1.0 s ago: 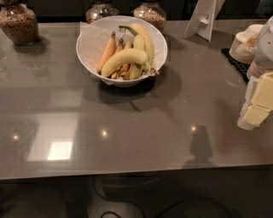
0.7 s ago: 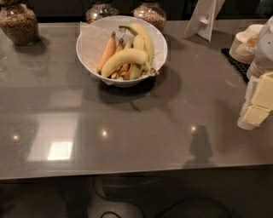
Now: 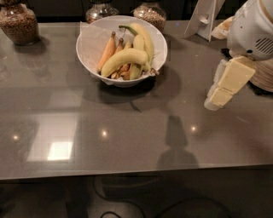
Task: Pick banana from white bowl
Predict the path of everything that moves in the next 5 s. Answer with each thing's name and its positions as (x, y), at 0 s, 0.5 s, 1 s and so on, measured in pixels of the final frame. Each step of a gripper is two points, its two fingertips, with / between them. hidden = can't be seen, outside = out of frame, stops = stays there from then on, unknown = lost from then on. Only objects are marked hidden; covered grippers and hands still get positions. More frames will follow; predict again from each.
large curved yellow banana: (126, 59) (126, 59) (126, 59) (126, 59) (126, 59) (126, 59) (126, 59) (126, 59) (126, 59) (128, 57) (131, 55)
robot gripper with cream fingers: (216, 106)/(209, 105) (169, 84)/(164, 81) (142, 72)/(138, 68) (129, 69)/(126, 64) (123, 73)/(121, 67) (120, 76)/(119, 68) (122, 78)/(121, 66) (124, 77)/(124, 61) (126, 72)/(127, 55) (130, 67)/(130, 53) (134, 63)/(133, 50)

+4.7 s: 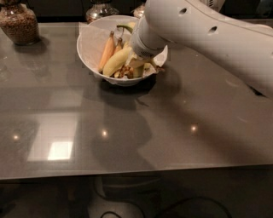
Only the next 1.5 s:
large curved yellow banana: (129, 57) (132, 54) (136, 51) (138, 49)
robot gripper with cream fingers: (132, 66)/(131, 52) (135, 62)/(134, 49) (139, 59)/(138, 45) (141, 57)/(140, 43)

